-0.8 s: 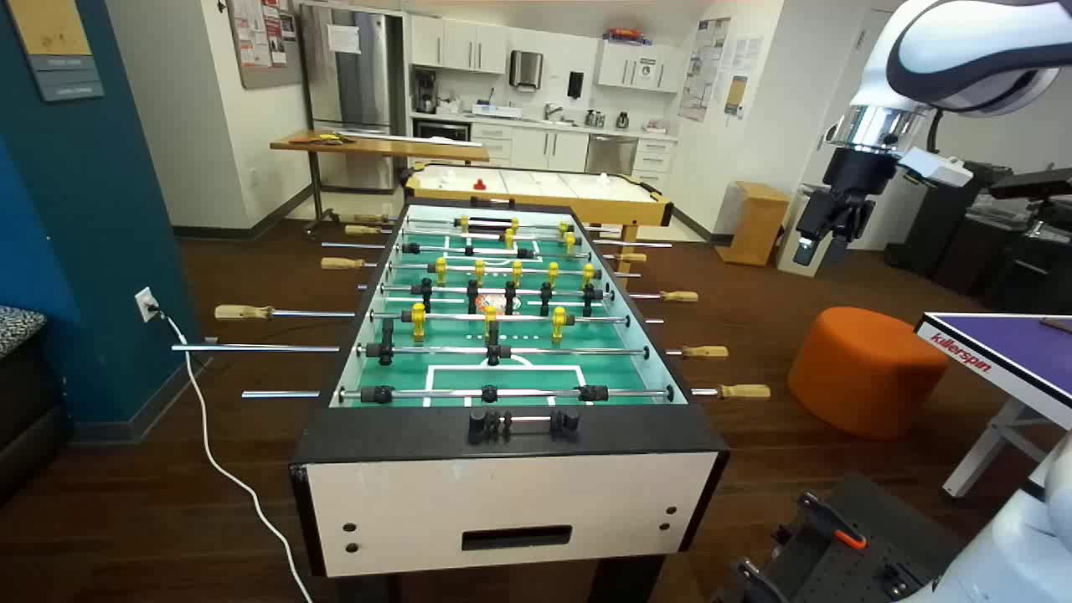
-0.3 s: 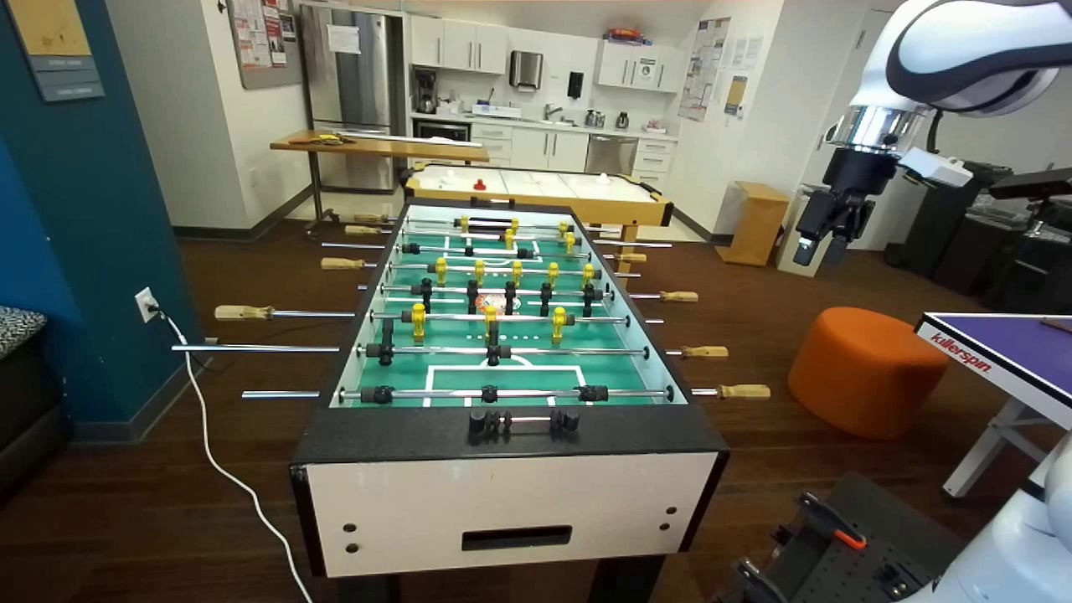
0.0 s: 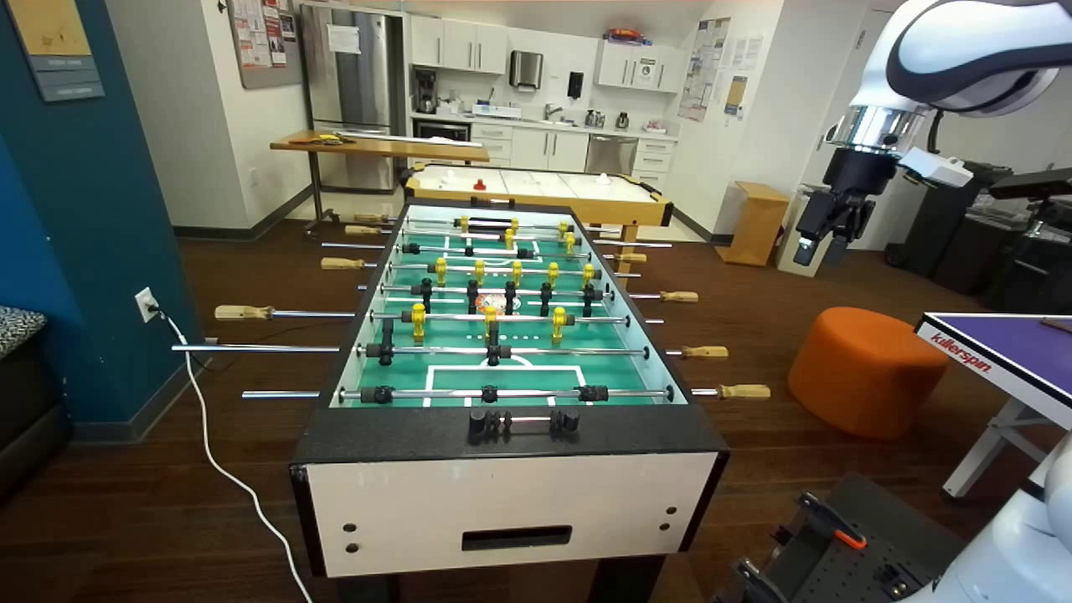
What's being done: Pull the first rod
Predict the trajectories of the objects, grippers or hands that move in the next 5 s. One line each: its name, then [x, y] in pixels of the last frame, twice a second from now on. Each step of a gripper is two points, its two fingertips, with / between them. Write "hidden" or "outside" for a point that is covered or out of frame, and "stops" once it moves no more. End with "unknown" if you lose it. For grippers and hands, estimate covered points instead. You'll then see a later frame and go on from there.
gripper: [826, 262]/[801, 263] [822, 270]/[782, 265] [802, 302]/[756, 293] [803, 304]/[757, 293] [798, 328]/[752, 309] [787, 353]/[748, 327] [786, 354]/[749, 327] [780, 364]/[752, 335] [773, 391]/[747, 364] [769, 395]/[743, 368] [761, 398]/[735, 371]

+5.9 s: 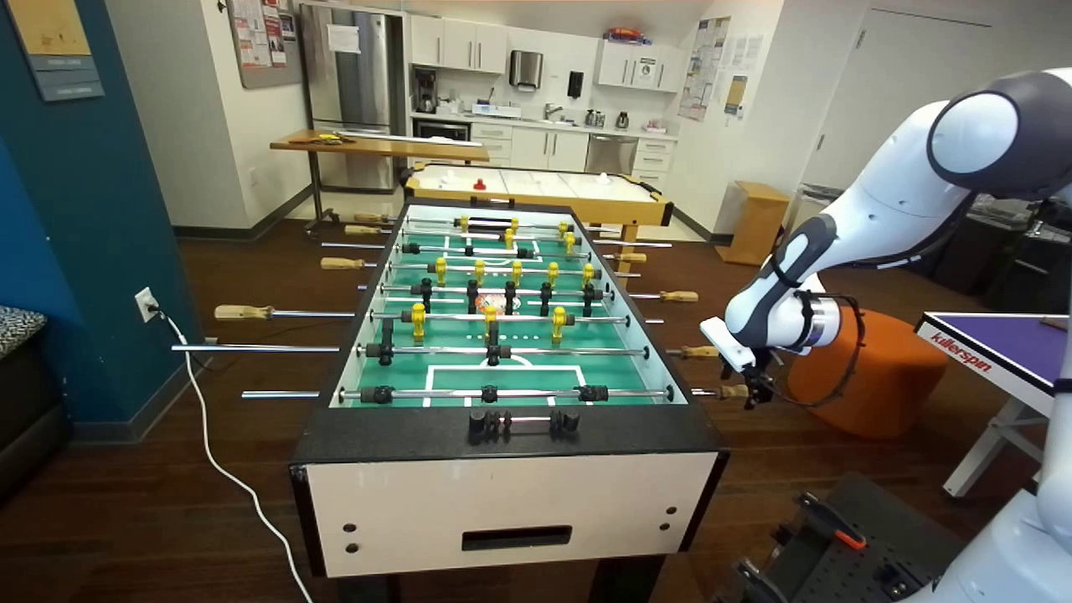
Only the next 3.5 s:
foosball rod with wooden handle: [507, 394] [507, 394] [507, 394] [509, 394] [526, 394] [545, 394] [564, 394] [576, 394]
gripper: [750, 406]/[727, 379] [746, 407]/[724, 380] [740, 405]/[725, 386] [735, 402]/[727, 392] [749, 402]/[741, 392] [773, 402]/[765, 392] [792, 401]/[785, 391] [814, 392]/[793, 368]

